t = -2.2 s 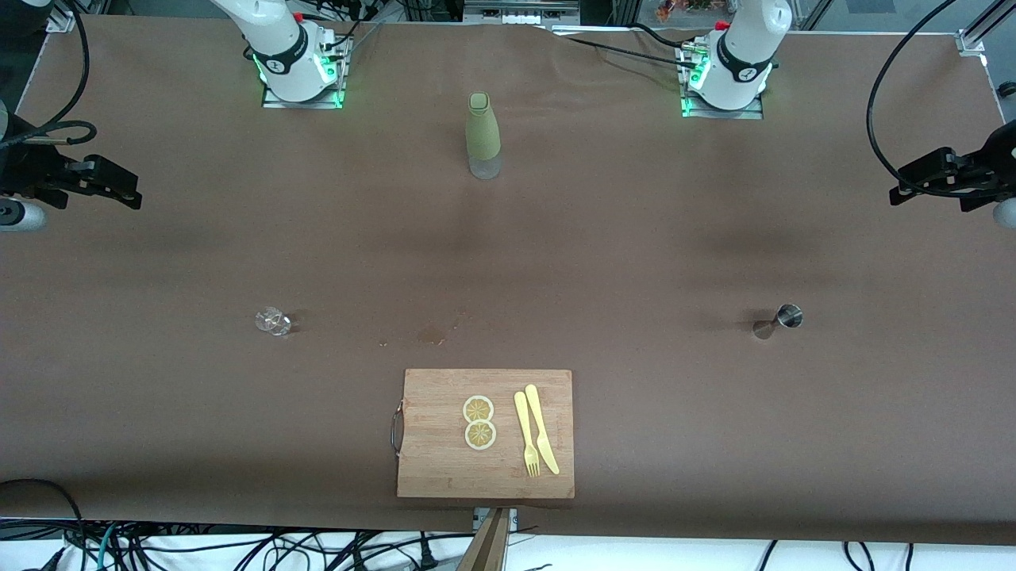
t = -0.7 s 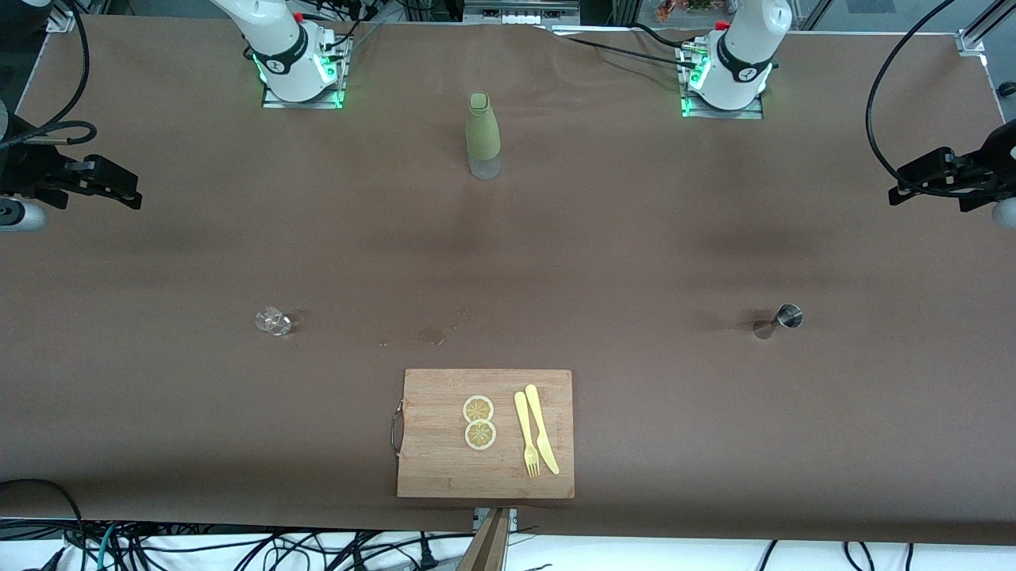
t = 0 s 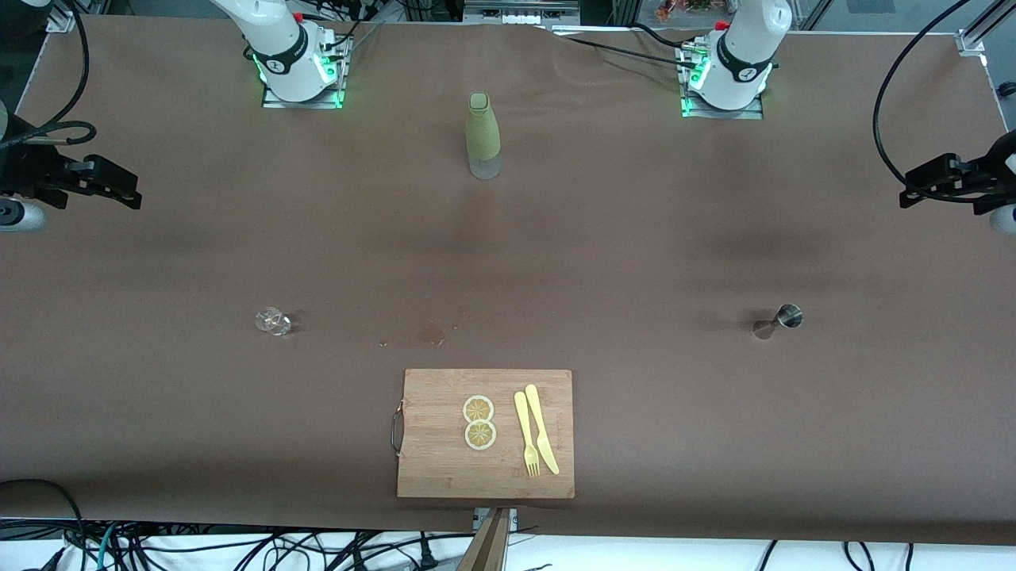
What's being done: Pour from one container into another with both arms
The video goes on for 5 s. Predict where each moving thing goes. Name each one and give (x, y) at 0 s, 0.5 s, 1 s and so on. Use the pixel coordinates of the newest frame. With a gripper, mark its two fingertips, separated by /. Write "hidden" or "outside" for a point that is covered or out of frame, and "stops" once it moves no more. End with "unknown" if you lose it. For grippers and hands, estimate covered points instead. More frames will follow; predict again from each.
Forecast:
robot's left gripper: (903, 201)/(971, 207) (920, 209)/(988, 223) (939, 228)/(992, 262) (933, 253)/(962, 297) (889, 280)/(900, 325) (832, 297)/(834, 339) (806, 291)/(804, 333) (789, 291)/(788, 332) (782, 303)/(785, 344) (776, 306)/(779, 347) (772, 309)/(774, 344)
robot's right gripper: (66, 202)/(134, 203) (63, 202)/(131, 203) (60, 205)/(127, 208) (82, 214)/(144, 217) (86, 240)/(146, 223) (100, 292)/(134, 254) (181, 324)/(194, 281) (210, 336)/(218, 292) (235, 345)/(245, 303) (254, 343)/(261, 302) (274, 339)/(279, 298)

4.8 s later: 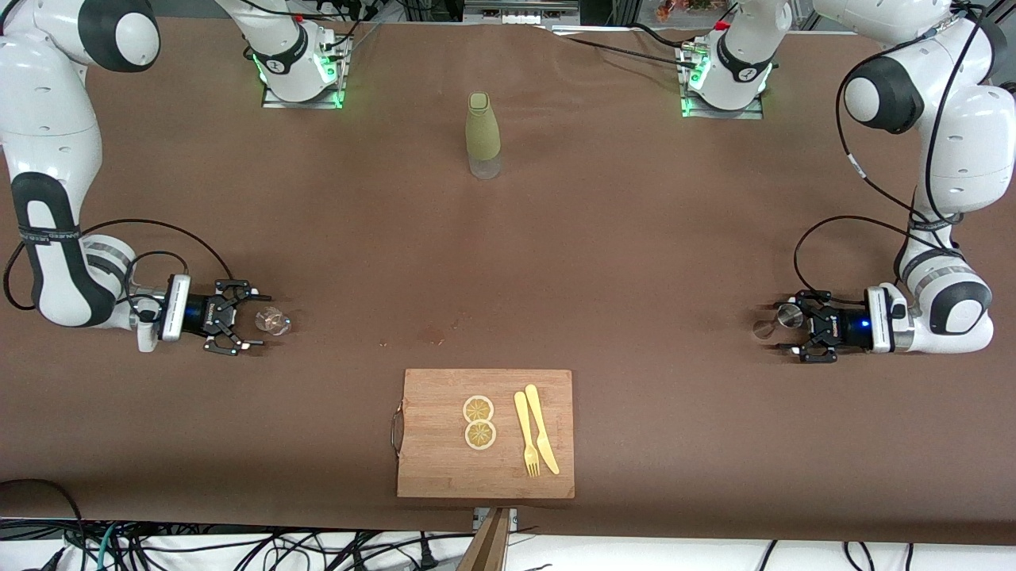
small clear glass: (273, 320) (273, 320) (273, 320) (273, 320) (274, 319) (274, 322) (297, 331) (334, 341) (371, 352) (391, 350) (405, 347)
metal jigger: (778, 322) (778, 322) (778, 322) (778, 322) (778, 322) (746, 331) (671, 336) (581, 334) (490, 333) (463, 332) (449, 332)
robot's left gripper: (774, 307)/(777, 346) (769, 312)/(770, 341) (769, 312)/(771, 340) (768, 320)/(768, 330) (768, 321)/(769, 330) (750, 333)/(750, 342) (662, 337)/(660, 346) (554, 341)/(552, 351) (488, 333)/(488, 343) (461, 325)/(462, 335) (458, 326)/(460, 335)
robot's right gripper: (265, 341)/(271, 300) (278, 340)/(284, 299) (289, 340)/(294, 300) (294, 335)/(297, 305) (297, 334)/(300, 309) (297, 331)/(300, 316) (316, 342)/(317, 326) (357, 358)/(358, 341) (392, 362)/(393, 345) (417, 358)/(418, 341) (427, 355)/(429, 339)

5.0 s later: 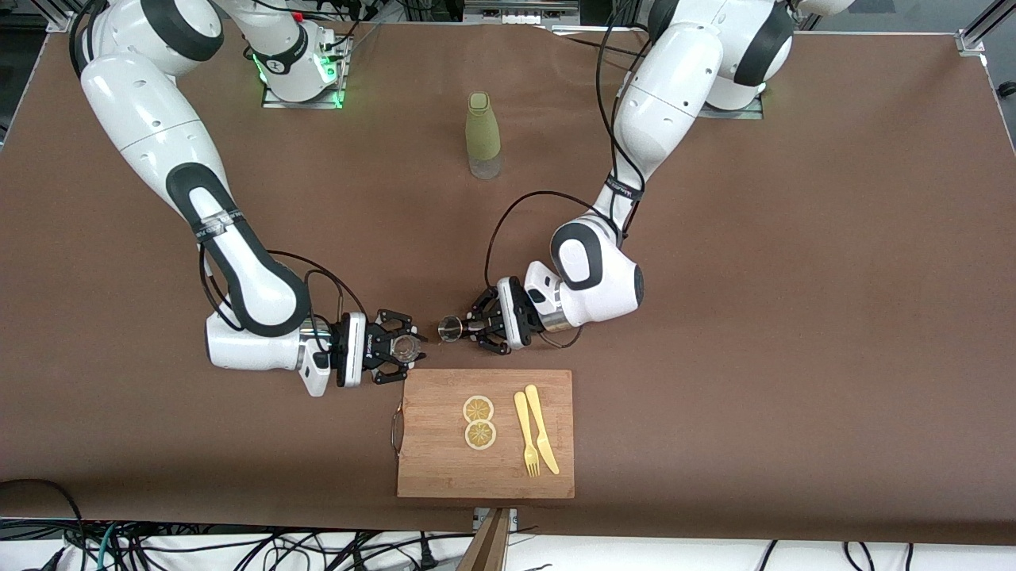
small clear glass: (405, 347) (412, 343) (419, 339) (422, 338) (424, 336) stops

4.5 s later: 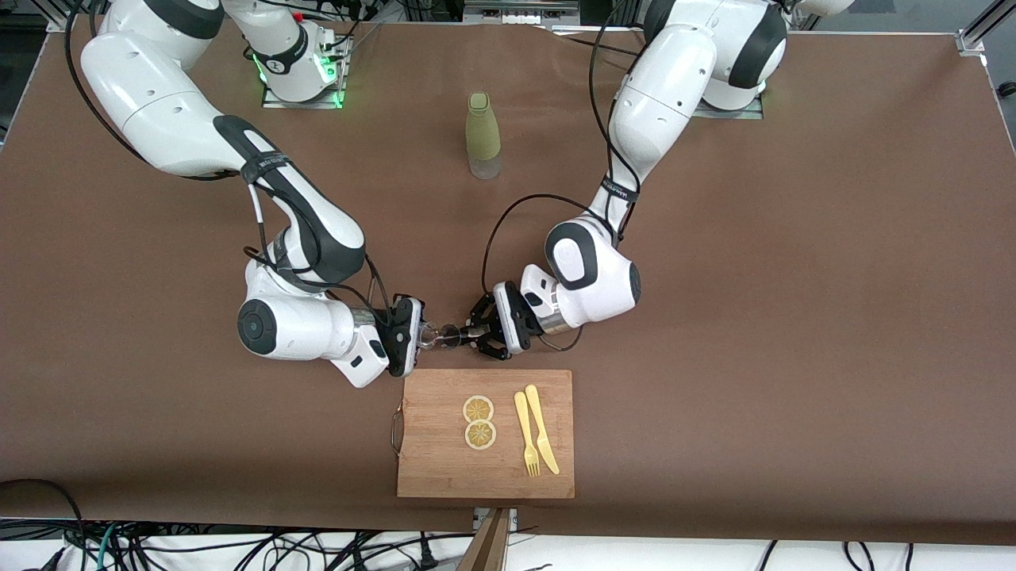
small clear glass: (427, 336) (431, 336) (435, 335) (424, 337) (397, 343) (354, 349) (299, 328) (266, 312) (257, 312) stops
metal jigger: (448, 338) (448, 338) (448, 339) (451, 340) (459, 341) (521, 343) (638, 308) (739, 302) (762, 317) (770, 324) (773, 325)
robot's left gripper: (458, 333)/(460, 343) (459, 334)/(461, 343) (458, 336)/(461, 345) (458, 336)/(461, 345) (458, 335)/(460, 344) (516, 343)/(515, 354) (623, 303)/(620, 312) (738, 294)/(735, 303) (753, 320)/(752, 328) (759, 322)/(759, 331) (767, 320)/(767, 341)
robot's right gripper: (427, 341)/(428, 328) (429, 340)/(431, 327) (431, 339)/(433, 326) (432, 338)/(434, 325) (417, 346)/(417, 333) (373, 355)/(372, 342) (319, 337)/(317, 325) (290, 312)/(289, 300) (284, 321)/(284, 308) (269, 331)/(269, 293) (194, 345)/(201, 304)

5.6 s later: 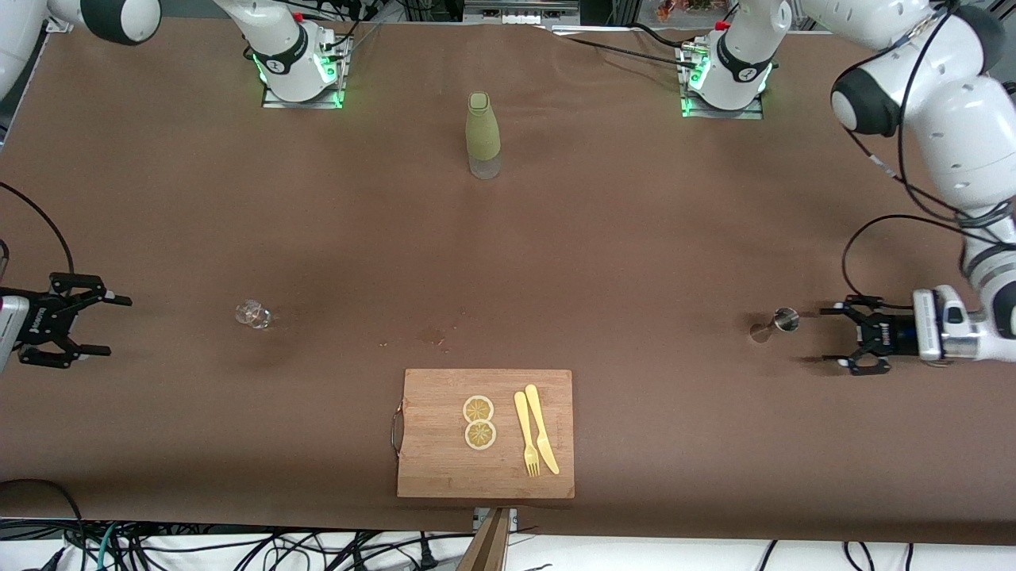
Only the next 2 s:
robot's left gripper: (820, 315)/(823, 357) (905, 315)/(914, 364) (935, 302)/(956, 358) (929, 260)/(981, 311) (863, 223)/(928, 248)
robot's right gripper: (110, 349)/(131, 304) (84, 292)/(134, 265) (120, 209)/(183, 209) (69, 195)/(137, 199) (66, 179)/(134, 185)

